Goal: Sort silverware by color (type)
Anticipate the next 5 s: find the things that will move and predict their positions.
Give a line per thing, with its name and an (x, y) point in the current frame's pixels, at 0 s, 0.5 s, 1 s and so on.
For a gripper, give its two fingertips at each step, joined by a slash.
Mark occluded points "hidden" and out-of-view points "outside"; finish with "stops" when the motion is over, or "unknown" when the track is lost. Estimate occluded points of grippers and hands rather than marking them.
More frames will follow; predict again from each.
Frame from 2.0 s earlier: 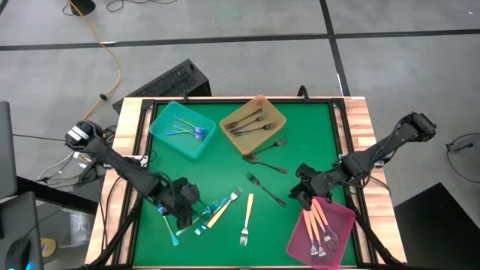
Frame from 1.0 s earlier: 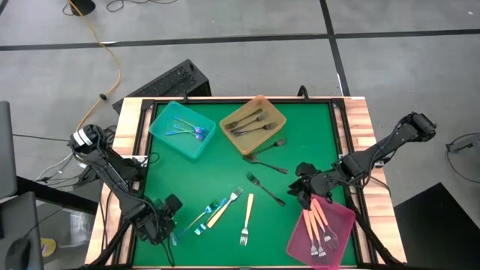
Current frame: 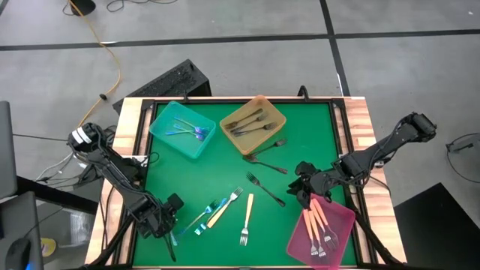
iridescent metal fork: (169, 226) (172, 224) (184, 213) (197, 201) (210, 186) (222, 175) (228, 175) (230, 172) (231, 171) (231, 170) (230, 165)
iridescent metal fork: (197, 218) (209, 208) (211, 206) stops
iridescent metal fork: (211, 217) (211, 217) (217, 212) (223, 208) stops
robot's left gripper: (173, 216)/(166, 222) (171, 219)/(171, 219) (183, 220)/(183, 220) (203, 200)/(203, 200) (217, 181)/(217, 181) (225, 176)/(225, 176) (231, 177)/(231, 177) (232, 172)/(232, 172) (232, 173)/(232, 173) (232, 171)/(232, 171) (232, 168)/(232, 176)
robot's right gripper: (286, 192)/(288, 188) (286, 191)/(288, 187) (284, 185)/(286, 180) (279, 175)/(281, 170) (255, 177)/(257, 169) (242, 170)/(244, 162) (234, 175)/(238, 161) (231, 176)/(234, 162) (227, 171)/(229, 161) (228, 167)/(229, 165) (231, 164)/(232, 163)

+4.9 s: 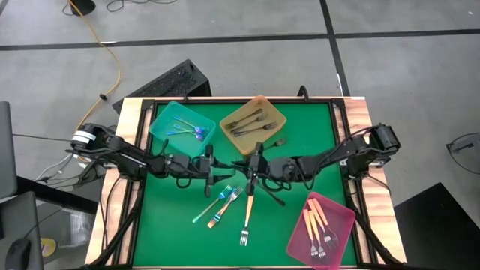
iridescent metal fork: (231, 168) (227, 149) (221, 131) (199, 125) (189, 119) (187, 118) (181, 116) (177, 115) (179, 118) (180, 120) (181, 123)
robot's left gripper: (232, 169)/(232, 176) (218, 170)/(218, 178) (201, 173)/(201, 177) (196, 177)/(196, 179) (189, 182)/(189, 183) (189, 180)/(189, 181) (188, 178)/(188, 179) (188, 179)/(188, 180) (189, 177)/(189, 178) stops
robot's right gripper: (231, 164)/(231, 163) (232, 154)/(233, 153) (222, 130)/(222, 129) (198, 127)/(199, 126) (186, 122)/(186, 121) (185, 118)/(185, 117) (174, 111)/(175, 110) (175, 110)/(175, 109) (176, 111)/(176, 110) (178, 113)/(179, 112) (180, 114)/(181, 113)

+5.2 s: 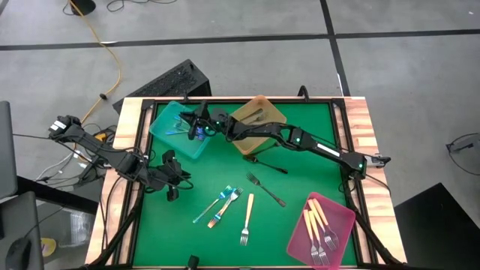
robot's right gripper: (180, 114)/(181, 113) (180, 115)/(181, 113) (180, 115)/(181, 113) (176, 108)/(177, 106) (202, 99)/(202, 96) (243, 104)/(243, 100) (273, 124)/(274, 121) (283, 147)/(284, 144) (260, 154)/(261, 152) (256, 156)/(258, 153) (255, 163)/(260, 154)

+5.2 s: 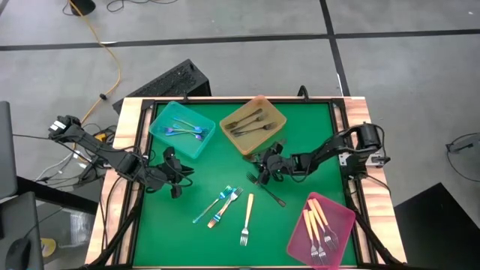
black fork: (265, 164) (265, 164) (260, 162) (260, 163) (257, 164) (253, 161) (256, 145) (257, 124) (254, 119) (252, 118) (247, 121)
robot's right gripper: (254, 164)/(258, 155) (255, 164)/(258, 159) (256, 164)/(257, 163) (255, 166)/(255, 165) (252, 167)/(252, 166) (248, 165)/(248, 164) (254, 147)/(254, 146) (253, 125)/(253, 125) (257, 119)/(257, 119) (251, 118)/(251, 117) (246, 124)/(246, 124)

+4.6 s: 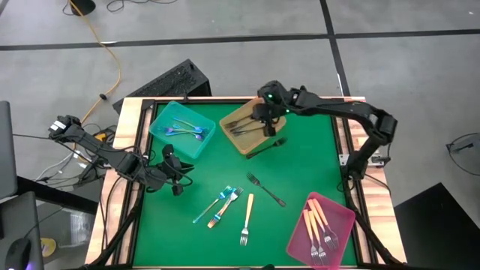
black fork: (251, 118) (247, 120) (247, 120) (247, 120) (247, 122) (249, 125) stops
robot's right gripper: (251, 119)/(251, 118) (245, 123)/(245, 123) (245, 122)/(245, 122) (246, 123)/(246, 123) (246, 122)/(246, 122) (247, 126)/(247, 126) (246, 129)/(246, 129) (248, 129)/(248, 129) stops

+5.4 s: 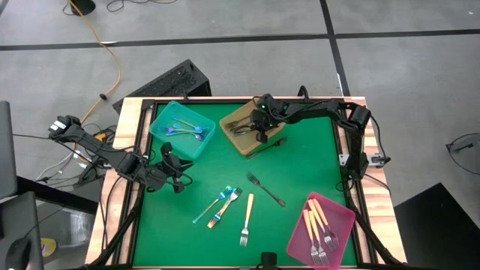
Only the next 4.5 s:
robot's right gripper: (250, 129)/(250, 129) (250, 129)/(250, 128) (250, 129)/(251, 128) (250, 130)/(251, 127) (246, 122)/(247, 119) (255, 108)/(256, 104) (286, 112)/(287, 107) (293, 160)/(294, 156) (279, 190)/(280, 186) (258, 200)/(258, 196)

